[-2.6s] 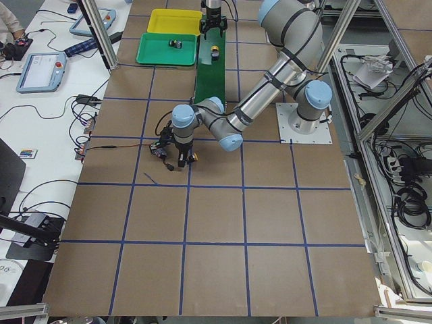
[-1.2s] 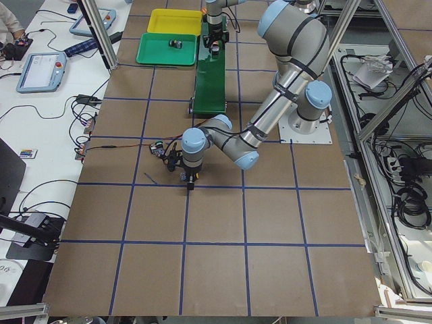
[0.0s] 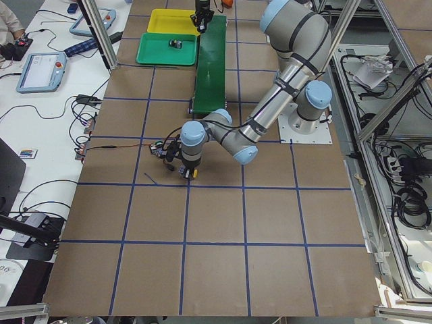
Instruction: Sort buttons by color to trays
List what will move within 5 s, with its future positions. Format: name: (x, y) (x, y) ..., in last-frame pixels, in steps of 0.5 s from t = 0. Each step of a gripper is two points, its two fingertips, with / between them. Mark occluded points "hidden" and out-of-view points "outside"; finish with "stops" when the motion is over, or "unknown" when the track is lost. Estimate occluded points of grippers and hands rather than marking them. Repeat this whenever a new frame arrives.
yellow push button: (202, 28) (196, 20) (190, 12) (187, 20) stops
yellow push button: (188, 172) (194, 135) (200, 97) (211, 86) (213, 87) hidden hidden hidden (213, 76) hidden hidden
green push button: (160, 150) (160, 150) (160, 150) (160, 150) (160, 150) (160, 150) (160, 150) (160, 150) (160, 150) (170, 132) (184, 108)
robot's left gripper: (190, 176)/(192, 170) (190, 140)/(193, 135) (196, 99)/(201, 96) (210, 88)/(219, 85) (202, 96)/(216, 89) (177, 120)/(191, 110) (156, 146)/(170, 135) (156, 158)/(169, 147) (159, 158)/(168, 151) (162, 151)/(168, 147) (178, 124)/(183, 120)
robot's right gripper: (200, 32)/(206, 30) (192, 15)/(196, 12) (189, 14)/(192, 10) (188, 16)/(192, 10) (193, 10)/(199, 2) outside outside (217, 8)/outside (215, 10)/(228, 3) (213, 12)/(225, 5) (213, 12)/(225, 5)

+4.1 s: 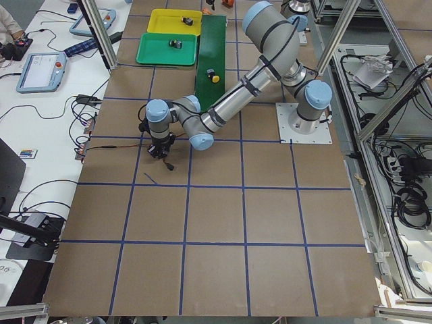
yellow push button: (213, 76) hidden hidden hidden hidden (214, 67) (214, 65) (214, 63) (214, 61) stops
green push button: (160, 150) (174, 126) (187, 102) (198, 88) (207, 83) (213, 78) (213, 76) (213, 74) (213, 72) (213, 70) (213, 68)
robot's left gripper: (159, 157)/(168, 150) (164, 147)/(169, 143) (183, 114)/(188, 110) (208, 87)/(214, 85) (209, 84)/(223, 81) (200, 68)/(216, 60) (193, 49)/(207, 38) (198, 51)/(205, 39) (194, 51)/(196, 37) (191, 49)/(192, 35) (191, 49)/(192, 35)
robot's right gripper: (215, 11)/(227, 3) (213, 12)/(225, 5) (212, 12)/(225, 5) (210, 11)/(222, 5) (209, 10)/(221, 4) (210, 12)/(223, 5) (211, 19)/(225, 14) (208, 21)/(222, 17) (205, 27)/(218, 23) (207, 36)/(220, 31) (207, 43)/(220, 39)

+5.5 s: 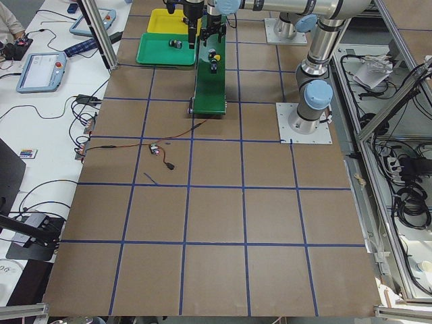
yellow push button: (214, 55) (214, 53) (214, 52) (213, 44) (211, 36) hidden hidden hidden (178, 26) stops
green push button: (214, 66) (214, 64) (214, 62) (214, 60) (214, 58) (214, 56) (214, 54) (214, 52) (215, 50) (215, 49) (215, 47)
robot's right gripper: (207, 47)/(220, 43) (208, 51)/(221, 47) (208, 53)/(221, 49) (210, 50)/(215, 48) (205, 34)/(210, 32) (193, 11)/(197, 8) (180, 9)/(184, 6) (175, 16)/(178, 13) (174, 17)/(180, 11) (185, 10)/(193, 3) (200, 11)/(213, 7)

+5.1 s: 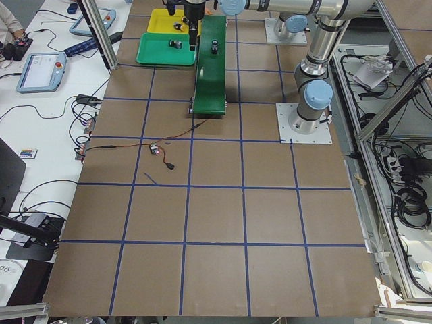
green push button: (215, 47) (215, 45) (215, 44) (215, 42) (215, 40) hidden hidden hidden (169, 46) (164, 55) (163, 56)
robot's right gripper: (201, 13)/(215, 10) (208, 30)/(223, 27) (209, 40)/(224, 38) (210, 43)/(224, 40) (212, 44)/(221, 42) (207, 37)/(211, 36) (194, 32)/(198, 30) (179, 43)/(182, 40) (173, 52)/(175, 49) (172, 51)/(177, 44) (179, 31)/(186, 22)

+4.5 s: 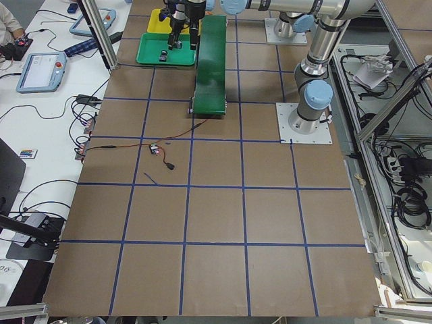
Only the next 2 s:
robot's right gripper: (172, 51)/(177, 43) (180, 29)/(187, 20) (192, 6)/outside outside outside

